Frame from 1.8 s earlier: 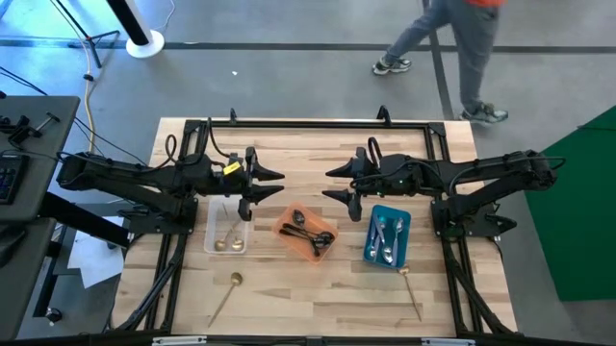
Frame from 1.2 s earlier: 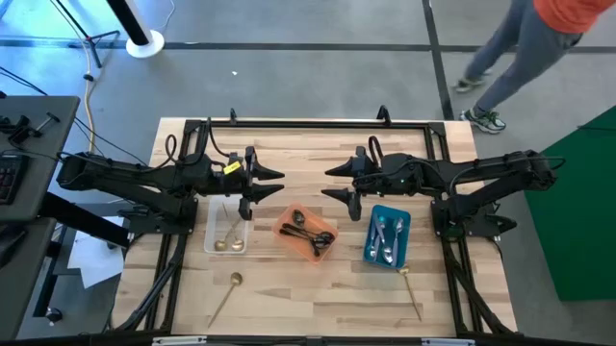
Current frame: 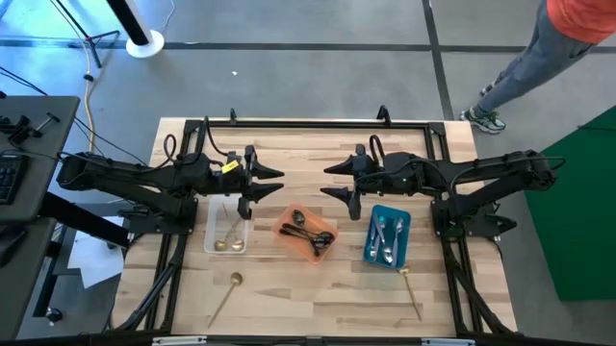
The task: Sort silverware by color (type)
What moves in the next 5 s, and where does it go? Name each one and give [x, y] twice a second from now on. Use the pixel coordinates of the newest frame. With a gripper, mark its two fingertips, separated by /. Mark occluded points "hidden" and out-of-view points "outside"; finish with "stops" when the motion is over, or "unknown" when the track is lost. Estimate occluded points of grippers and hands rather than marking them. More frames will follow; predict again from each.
robot's left gripper: [285, 175]/[284, 185] [285, 175]/[284, 185] [285, 175]/[284, 185] [284, 181]/[284, 192] [274, 216]/[271, 226] [246, 277]/[240, 286] [247, 281]/[240, 288] [243, 275]/[236, 281] [243, 276]/[236, 282] [242, 276]/[235, 282] [238, 282]/[238, 282]
robot's right gripper: [321, 189]/[324, 172] [321, 187]/[323, 170] [320, 186]/[322, 169] [320, 186]/[322, 170] [320, 189]/[322, 173] [321, 193]/[323, 177] [322, 194]/[324, 177] [324, 196]/[326, 180] stops

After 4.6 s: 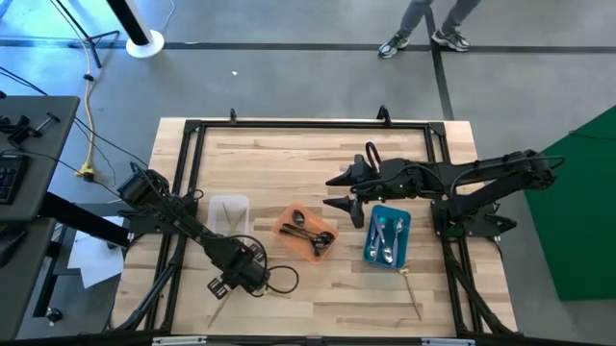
long gold spoon: [225, 298] [226, 300] [233, 305] [276, 236] [287, 182] [284, 166] [286, 168] [279, 169] [273, 173] [266, 195] [236, 232]
robot's left gripper: [241, 277]/[236, 281] [239, 282]/[239, 282] [243, 281]/[242, 281] [268, 230]/[268, 230] [264, 154]/[264, 154] [259, 151]/[259, 151] [261, 153]/[261, 153] [255, 152]/[255, 152] [249, 154]/[249, 154] [247, 168]/[247, 168] [214, 213]/[214, 213]
robot's right gripper: [324, 200]/[326, 184] [324, 200]/[326, 184] [324, 200]/[326, 184] [323, 199]/[325, 183] [320, 193]/[321, 176] stops

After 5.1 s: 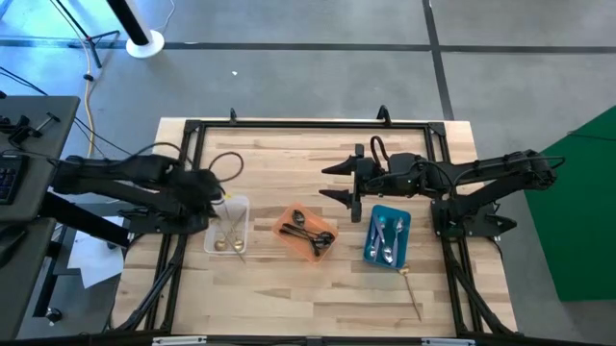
long gold spoon: [229, 239] [226, 228] [224, 227] [224, 229] [226, 231] [230, 231] stops
robot's left gripper: [214, 215]/[214, 215] [209, 207]/[209, 207] [210, 203]/[210, 203] [213, 204]/[213, 204] [216, 207]/[216, 207] [221, 207]/[221, 207] [223, 208]/[223, 208] [226, 206]/[226, 208] [225, 205]/[225, 211] [230, 200]/[230, 209] [266, 169]/[267, 179]

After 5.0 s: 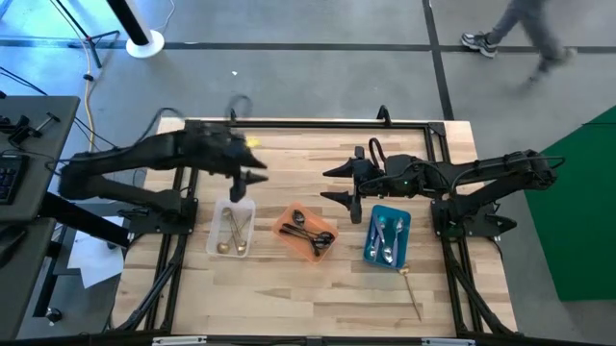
robot's left gripper: [266, 169]/[267, 179] [267, 156]/[266, 166] [269, 161]/[269, 171] stops
robot's right gripper: [321, 193]/[323, 176] [324, 191]/[326, 174] [328, 190]/[330, 172] [327, 188]/[329, 172] [327, 186]/[329, 171] [327, 186]/[328, 171] [372, 282]/[380, 275] [410, 300]/[425, 296] [404, 289]/[418, 284] [405, 291]/[415, 286] [410, 290]/[410, 290]

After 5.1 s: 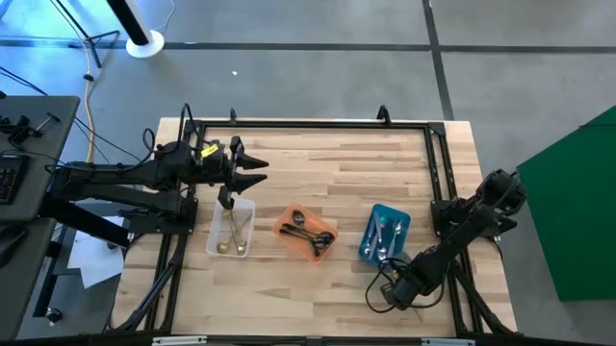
long gold spoon: [410, 291] hidden [370, 281] [341, 234] [313, 188] [307, 180] [307, 180] [306, 180] [305, 181] stops
robot's left gripper: [269, 165]/[267, 176] [269, 165]/[267, 176] [266, 161]/[265, 172] [281, 174]/[279, 185] [292, 178]/[291, 190] [298, 175]/[298, 186] stops
robot's right gripper: [410, 290]/[410, 290] [423, 298]/[423, 298] [384, 293]/[384, 293] [314, 199]/[314, 199] [307, 182]/[307, 182] [306, 183]/[306, 183] [306, 184]/[306, 184] [306, 186]/[306, 186] [306, 188]/[306, 188] [304, 186]/[304, 186] [296, 187]/[296, 187]

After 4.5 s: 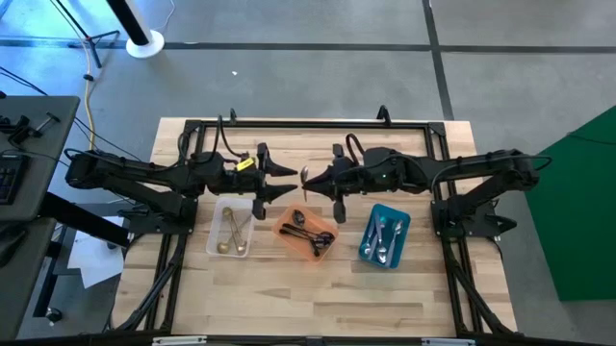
long gold spoon: [304, 182] [301, 180] [297, 179] [285, 176] [264, 175] [257, 177] [257, 176] [255, 179] [244, 198] [238, 226] [237, 235]
robot's left gripper: [298, 174]/[298, 186] [300, 174]/[300, 185] [304, 177]/[304, 178] [296, 169]/[296, 169] [265, 172]/[265, 172] [263, 174]/[263, 174] [262, 172]/[262, 172] [262, 172]/[262, 172] [248, 195]/[248, 195] [240, 220]/[240, 220] [244, 236]/[244, 236]
robot's right gripper: [304, 186]/[304, 186] [296, 187]/[296, 187] [297, 185]/[297, 185] [305, 187]/[306, 177] [336, 175]/[341, 159] [336, 175]/[341, 159] [349, 171]/[352, 157] [350, 170]/[353, 154] [350, 172]/[353, 156] [341, 173]/[345, 158] [339, 173]/[343, 158]

